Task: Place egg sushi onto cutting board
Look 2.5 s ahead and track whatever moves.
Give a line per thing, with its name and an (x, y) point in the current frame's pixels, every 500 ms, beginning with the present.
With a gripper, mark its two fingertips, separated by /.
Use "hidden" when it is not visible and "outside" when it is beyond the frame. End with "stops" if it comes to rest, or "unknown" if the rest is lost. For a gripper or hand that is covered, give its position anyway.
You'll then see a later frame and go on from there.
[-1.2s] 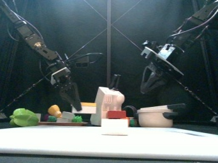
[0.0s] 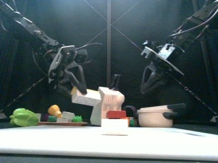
yellow and white egg sushi: (86, 96) (83, 93) (81, 90) (75, 91) (77, 97) (71, 110)
left gripper: (84, 94)/(78, 97) (83, 90)/(75, 94) (81, 86)/(72, 90) (76, 88)/(65, 91) (82, 96)/(68, 97) (79, 113)/(60, 111)

